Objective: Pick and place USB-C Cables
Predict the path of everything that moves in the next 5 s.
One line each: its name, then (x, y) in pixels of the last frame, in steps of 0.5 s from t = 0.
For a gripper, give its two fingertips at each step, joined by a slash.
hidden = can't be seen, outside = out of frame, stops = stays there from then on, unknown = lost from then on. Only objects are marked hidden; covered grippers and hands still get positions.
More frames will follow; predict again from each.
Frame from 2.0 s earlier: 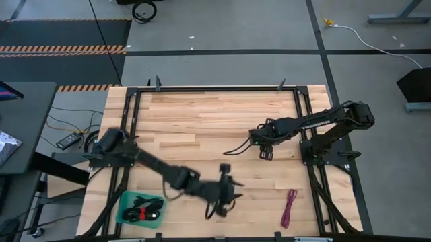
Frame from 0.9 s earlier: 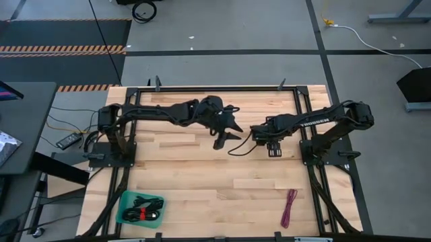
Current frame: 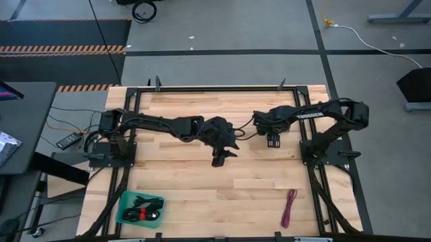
thin black coiled cable: (279, 130) (279, 130) (277, 130) (250, 139) (245, 143) (252, 145) (259, 147) (261, 151) (259, 151) (255, 151) (250, 151)
robot's left gripper: (238, 149)/(237, 156) (238, 152)/(237, 159) (234, 150)/(233, 157) (224, 146)/(224, 153) (239, 148)/(238, 156) (237, 143)/(238, 149) (245, 148)/(245, 154) (251, 144)/(251, 152) (253, 138)/(254, 155) (253, 142)/(253, 155) (251, 148)/(251, 152)
robot's right gripper: (271, 136)/(272, 128) (273, 137)/(273, 134) (268, 133)/(268, 132) (248, 142)/(247, 142) (246, 142)/(246, 142) (257, 125)/(257, 125) (253, 144)/(253, 144) (256, 149)/(256, 148) (254, 150)/(254, 149) (247, 151)/(246, 151) (247, 156)/(244, 147)

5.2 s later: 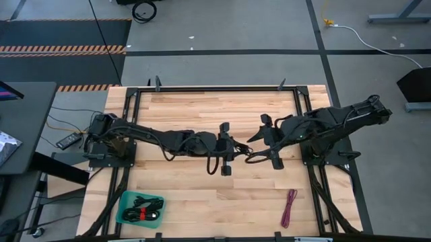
thin black coiled cable: (248, 151) hidden hidden hidden hidden hidden hidden (135, 212) stops
robot's left gripper: (247, 149)/(248, 153) (198, 163)/(199, 167) (161, 198)/(161, 202) (141, 210)/(142, 214) (130, 200)/(131, 206) (134, 196)/(137, 208) (160, 187)/(161, 198) (214, 181)/(214, 192) (223, 188)/(222, 199) (217, 199)/(217, 210) (217, 199)/(216, 210)
robot's right gripper: (250, 155)/(248, 143) (254, 157)/(252, 145) (252, 157)/(250, 145) (252, 157)/(250, 145) (253, 158)/(251, 146) (253, 160)/(252, 147) (255, 159)/(254, 147) (272, 175)/(270, 163) (286, 195)/(283, 184) (297, 206)/(293, 197) (297, 204)/(292, 196)

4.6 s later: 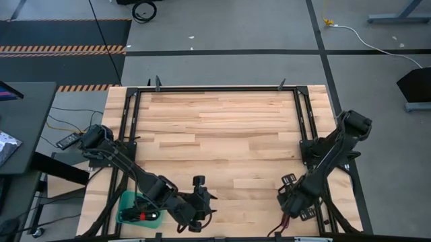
maroon bundled cable: (289, 208) (289, 208) (289, 208) (289, 209) (282, 206) (266, 199) (250, 192) (242, 182) (239, 184) stops
robot's left gripper: (217, 199)/(217, 211) (217, 199)/(216, 210) (216, 198)/(216, 210) (216, 198)/(216, 209) (216, 198)/(215, 209) (217, 195)/(217, 206) (221, 183)/(221, 194) (223, 177)/(222, 194) (226, 173)/(225, 190) (230, 179)/(228, 196) (227, 181)/(226, 185)
robot's right gripper: (297, 206)/(293, 197) (295, 204)/(290, 196) (290, 205)/(284, 198) (290, 204)/(283, 199) (287, 201)/(282, 196) (270, 194)/(270, 193) (255, 189)/(254, 189) (249, 179)/(249, 178) (246, 182)/(246, 181) stops

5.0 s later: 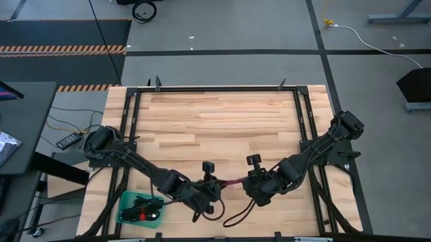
maroon bundled cable: (238, 182) (236, 182) (201, 185) (168, 197) (147, 209) (144, 209) (143, 213) stops
robot's left gripper: (227, 181)/(226, 185) (224, 182)/(224, 184) (193, 185)/(194, 187) (158, 197)/(158, 198) (139, 212)/(140, 214) (132, 206)/(134, 211) (130, 196)/(135, 207) (179, 177)/(181, 187) (206, 152)/(207, 158) (213, 141)/(213, 142) (213, 131)/(213, 131)
robot's right gripper: (245, 180)/(245, 179) (248, 186)/(246, 180) (252, 189)/(249, 175) (252, 187)/(249, 175) (251, 183)/(247, 172) (250, 183)/(247, 171) (249, 183)/(246, 171) (246, 179)/(245, 168) (249, 149)/(251, 140) (251, 138)/(251, 137) (244, 132)/(244, 132)

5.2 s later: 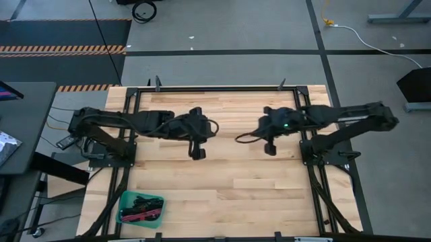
robot's left gripper: (215, 134)/(215, 134) (214, 125)/(214, 125) (228, 128)/(228, 128) (232, 124)/(232, 124) (187, 125)/(187, 125) (179, 131)/(179, 131) (171, 136)/(171, 137) (170, 141)/(170, 141) stops
robot's right gripper: (250, 134)/(250, 134) (261, 139)/(261, 139) (260, 146)/(260, 146) (260, 148)/(260, 148) (259, 147)/(259, 147) (260, 148)/(260, 148) (265, 143)/(265, 143) (268, 142)/(268, 142) (269, 143)/(269, 143) (264, 145)/(264, 145) (221, 183)/(221, 183)

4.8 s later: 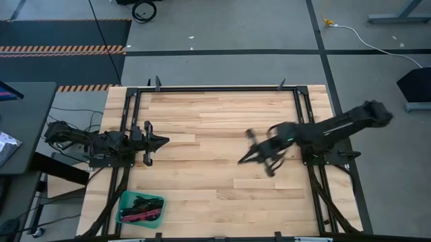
thin black coiled cable: (135, 212) (135, 212) (135, 212) (135, 212) (135, 212) (135, 212) (137, 209) (158, 195) (190, 163) (205, 159) (212, 154)
maroon bundled cable: (141, 215) (141, 215) (141, 215) (141, 215) (141, 215) (141, 215) (143, 212) (165, 198) (196, 163) (211, 161) (218, 155)
teal plastic bin: (141, 209) (141, 209) (141, 209) (141, 209) (141, 209) (141, 209) (143, 206) (163, 191) (194, 158) (211, 155) (217, 150)
robot's left gripper: (169, 140)/(169, 141) (170, 140)/(170, 142) (168, 138)/(168, 139) (169, 172)/(169, 173) (159, 188)/(159, 188) (151, 191)/(151, 202) (147, 189)/(147, 199) (163, 183)/(163, 184) (195, 150)/(195, 150) (212, 145)/(212, 146) (219, 139)/(219, 140)
robot's right gripper: (240, 162)/(240, 161) (201, 198)/(201, 197) (208, 188)/(208, 188) (251, 163)/(251, 163) (260, 169)/(260, 169) (259, 173)/(259, 173) (261, 177)/(261, 177) (260, 178)/(260, 177) (261, 182)/(261, 181) (262, 182)/(262, 182) (267, 189)/(267, 188)

